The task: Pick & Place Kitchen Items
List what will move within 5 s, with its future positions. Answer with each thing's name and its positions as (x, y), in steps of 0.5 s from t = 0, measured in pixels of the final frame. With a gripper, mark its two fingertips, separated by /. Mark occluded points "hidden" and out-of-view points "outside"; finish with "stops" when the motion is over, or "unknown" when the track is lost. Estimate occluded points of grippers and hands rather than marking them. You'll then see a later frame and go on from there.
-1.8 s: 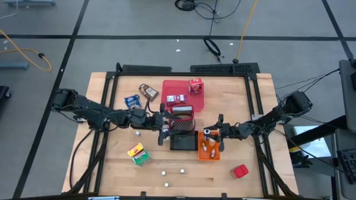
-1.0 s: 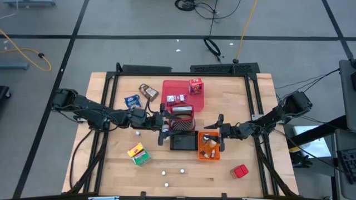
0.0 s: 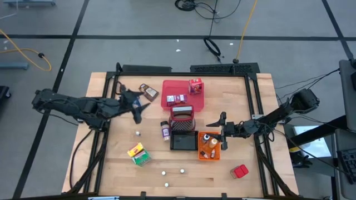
blue snack bag: (133, 102) (133, 102) (133, 102) (133, 102) (133, 102) (134, 102) (135, 102) (141, 93) (157, 95) (174, 100) (180, 101)
robot's left gripper: (145, 92)/(151, 102) (134, 88)/(140, 96) (129, 91)/(135, 98) (128, 93)/(134, 101) (129, 95)/(133, 103) (131, 99)/(133, 104) (132, 102)/(133, 103) (137, 91)/(138, 92) (153, 94)/(153, 96) (171, 96)/(171, 98) (175, 97)/(175, 99)
robot's right gripper: (206, 133)/(206, 126) (206, 133)/(206, 126) (206, 133)/(206, 126) (206, 135)/(206, 128) (206, 135)/(206, 128) (206, 135)/(206, 128) (206, 135)/(206, 128) (206, 132)/(206, 125) (208, 127)/(208, 120) (201, 114)/(202, 107) (196, 100)/(198, 93)

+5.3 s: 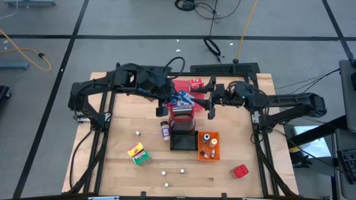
blue snack bag: (182, 99) (181, 99) (181, 98) (181, 96) (180, 91) (187, 92) (197, 92) (200, 89) (196, 89) (194, 89) (191, 89)
robot's left gripper: (178, 95)/(178, 97) (178, 95)/(178, 97) (177, 95)/(177, 97) (177, 90)/(177, 92) (170, 81)/(171, 84) (160, 71)/(161, 73) (158, 76)/(159, 78) (157, 81)/(158, 83) (153, 88)/(154, 90) (152, 96)/(153, 97) (154, 96)/(155, 97)
robot's right gripper: (191, 98)/(192, 91) (181, 100)/(181, 93) (182, 95)/(182, 94) (182, 93)/(182, 92) (183, 91)/(183, 90) (187, 90)/(187, 90) (201, 88)/(201, 88) (202, 88)/(202, 87) (199, 86)/(199, 86) (196, 88)/(196, 88) (196, 89)/(196, 87)

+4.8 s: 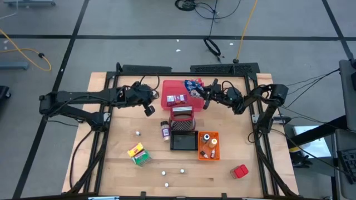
blue snack bag: (194, 88) (188, 90) (184, 91) stops
robot's left gripper: (154, 96)/(155, 97) (154, 95)/(155, 97) (154, 95)/(155, 96) (146, 87)/(147, 88) (139, 92)/(140, 95) (141, 92)/(141, 99) (142, 90)/(142, 95) (143, 92)/(142, 96) (146, 92)/(145, 96) (148, 93)/(147, 96) (147, 93)/(147, 94)
robot's right gripper: (196, 88)/(196, 87) (196, 88)/(197, 85) (195, 90)/(197, 85) (195, 95)/(197, 90) (205, 99)/(206, 94) (207, 101)/(208, 96) stops

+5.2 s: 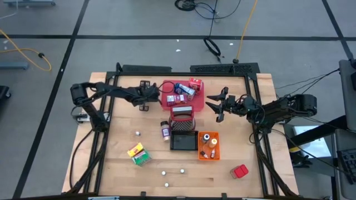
brown snack packet: hidden (147, 89) (151, 93) (154, 103) (159, 121) (171, 138) (181, 140) (184, 137) (186, 136) (187, 136) (186, 141)
robot's left gripper: (147, 93)/(147, 93) (148, 90)/(148, 90) (148, 92)/(148, 92) (151, 106)/(151, 106) (153, 123)/(153, 123) (165, 139)/(165, 139) (176, 142)/(176, 142) (180, 139)/(180, 139) (182, 136)/(182, 136) stops

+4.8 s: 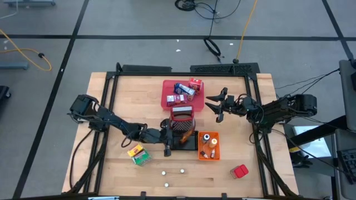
robot's left gripper: (183, 137)/(183, 138) (182, 136)/(183, 139) (175, 133)/(176, 135) (163, 124)/(164, 126) (162, 122)/(164, 124) (160, 120)/(164, 123) (159, 120)/(166, 123) (158, 123)/(167, 125) (158, 122)/(167, 123) (159, 124)/(168, 125) (159, 126)/(167, 126)

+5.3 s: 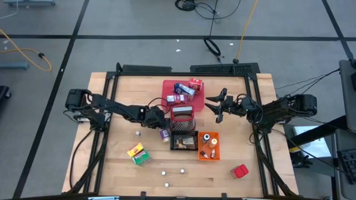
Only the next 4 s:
purple-label spice bottle: (164, 133) (162, 133) (156, 133) (160, 130) (164, 132) (169, 134) (177, 138) (181, 138) (185, 138)
robot's left gripper: (159, 126)/(166, 127) (156, 128)/(163, 129) (154, 124)/(160, 125) (161, 119)/(165, 122) (167, 122)/(168, 129) (172, 124)/(174, 133) (181, 127)/(182, 137) (184, 129)/(185, 138) (189, 131)/(189, 140)

